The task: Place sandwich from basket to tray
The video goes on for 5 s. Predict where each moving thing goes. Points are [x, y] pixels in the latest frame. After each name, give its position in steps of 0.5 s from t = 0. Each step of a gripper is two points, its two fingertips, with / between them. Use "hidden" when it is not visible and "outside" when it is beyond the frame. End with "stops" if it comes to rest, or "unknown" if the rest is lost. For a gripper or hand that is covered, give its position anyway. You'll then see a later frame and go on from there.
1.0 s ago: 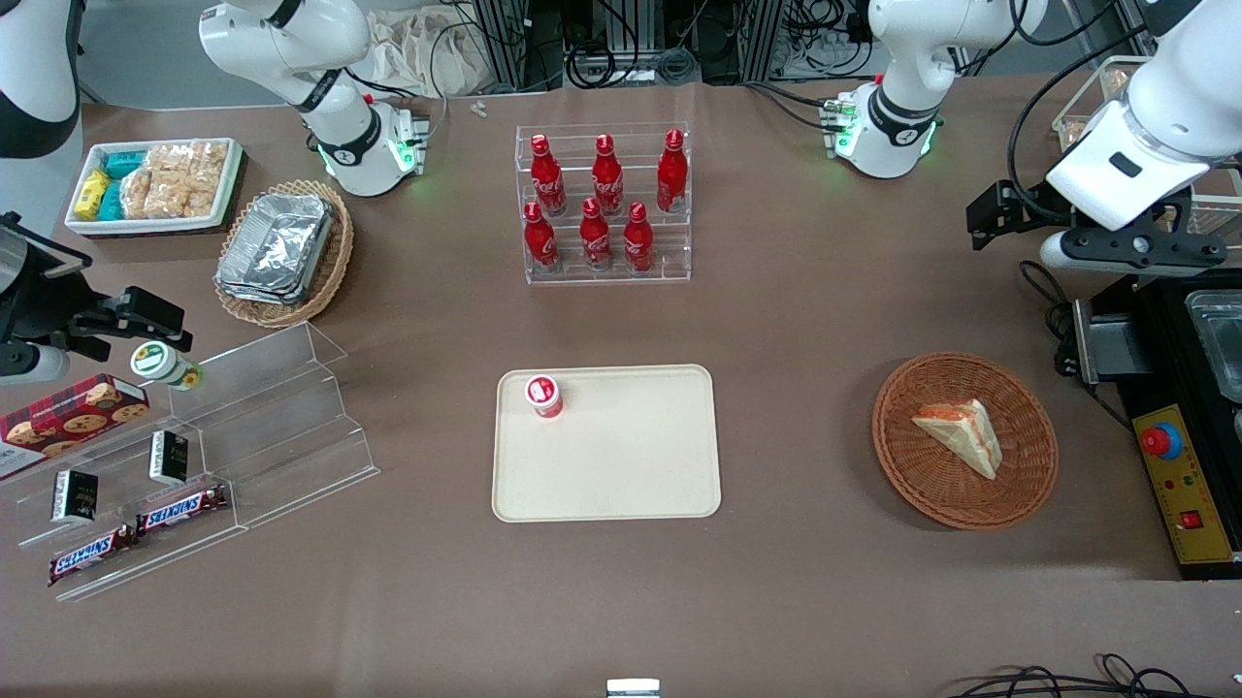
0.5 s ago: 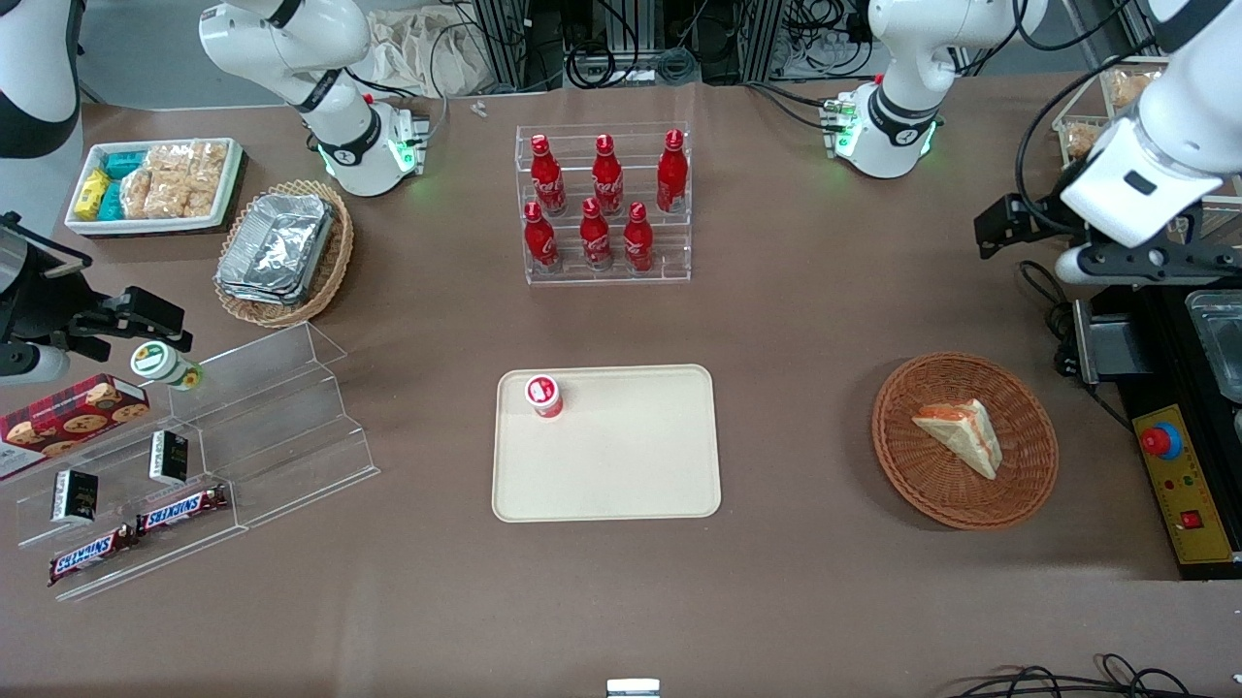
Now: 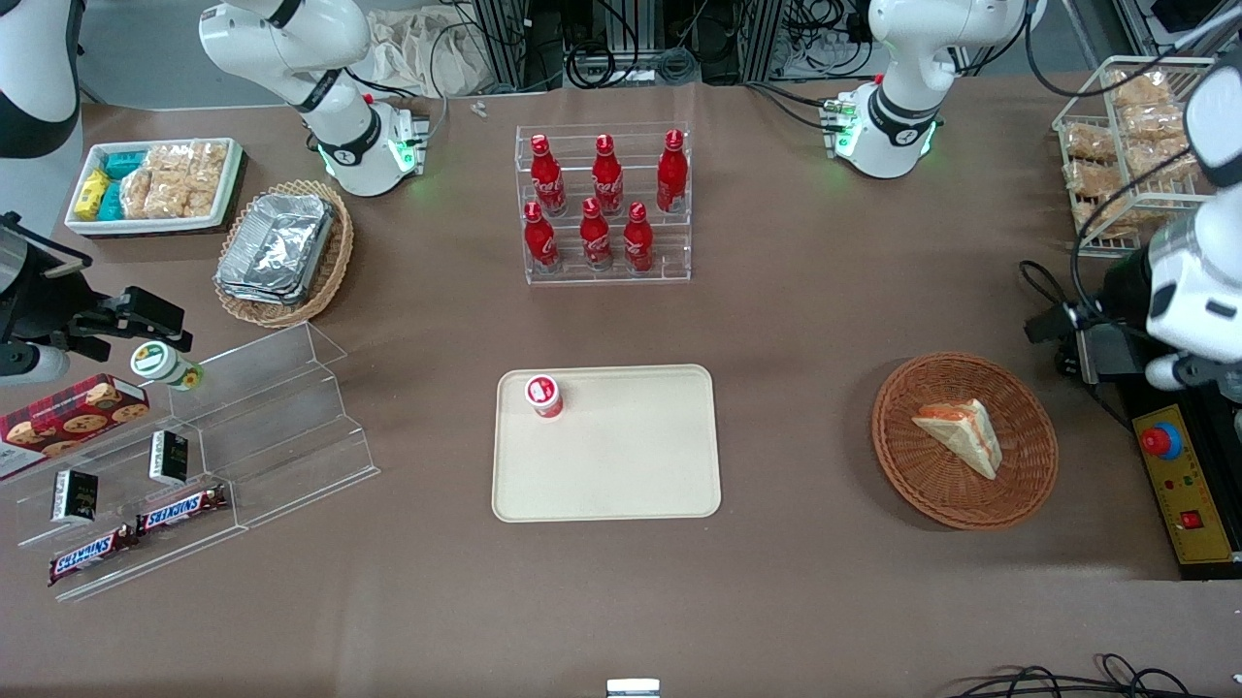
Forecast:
wrapped triangular sandwich: [963, 432] [963, 432] [963, 432] [947, 415] [918, 384] [863, 374] [761, 399] [696, 420] [689, 428] stops
gripper: [1031, 342]/[1096, 318] [1012, 424]/[1053, 383] [976, 449]/[1006, 406] [961, 440]/[980, 412] [946, 409]/[958, 397] [838, 355]/[850, 352] [721, 373]/[733, 374] [693, 405]/[704, 407] [687, 417]/[703, 420] [673, 431]/[726, 434] [742, 392]/[808, 387]

